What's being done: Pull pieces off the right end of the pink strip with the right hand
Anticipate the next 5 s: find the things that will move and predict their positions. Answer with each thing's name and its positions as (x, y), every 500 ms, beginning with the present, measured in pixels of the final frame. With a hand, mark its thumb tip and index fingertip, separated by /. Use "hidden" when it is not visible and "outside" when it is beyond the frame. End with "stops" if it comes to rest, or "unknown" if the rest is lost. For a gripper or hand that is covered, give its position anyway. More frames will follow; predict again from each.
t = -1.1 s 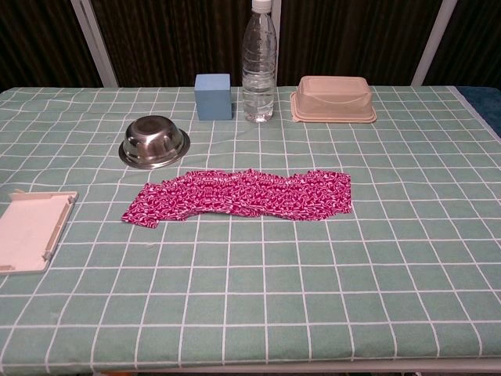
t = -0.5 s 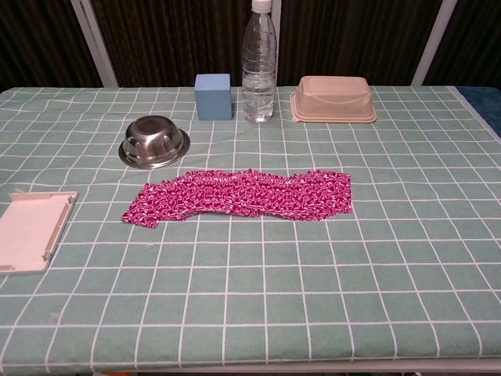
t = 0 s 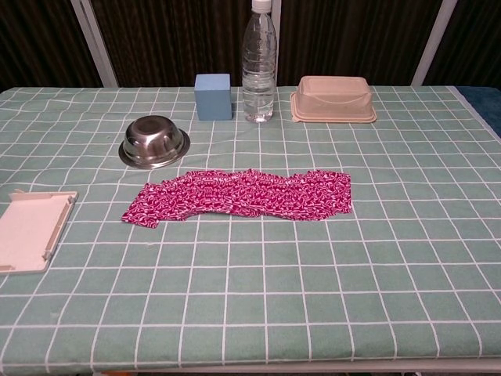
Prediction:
pink patterned card: (334, 193) (334, 193) (334, 193) (334, 193) (334, 193) (348, 192) (386, 192) (430, 197) (436, 199) stops
pink patterned card: (330, 193) (330, 193) (330, 193) (330, 193) (330, 193) (334, 192) (344, 190) (344, 190) (344, 190) (345, 193) (352, 201)
right robot hand: outside outside (499, 162)/(440, 105) (473, 207)/(376, 157) (422, 222)/(340, 184) (416, 221)/(338, 187) (459, 228)/(379, 191) (494, 230)/(413, 190) (457, 211)/(372, 173) (425, 215)/(347, 183) (449, 238)/(362, 202)

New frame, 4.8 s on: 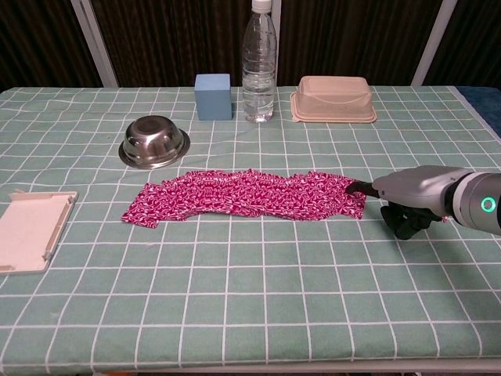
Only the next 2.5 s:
pink patterned card: (348, 197) (358, 207) (360, 209) (358, 210) (385, 234) (423, 259)
right robot hand: (425, 223)/(346, 191) (486, 261)/(387, 219) (479, 245)/(377, 200) (455, 245)/(362, 203) (483, 271)/(385, 225) (499, 294)/(423, 250)

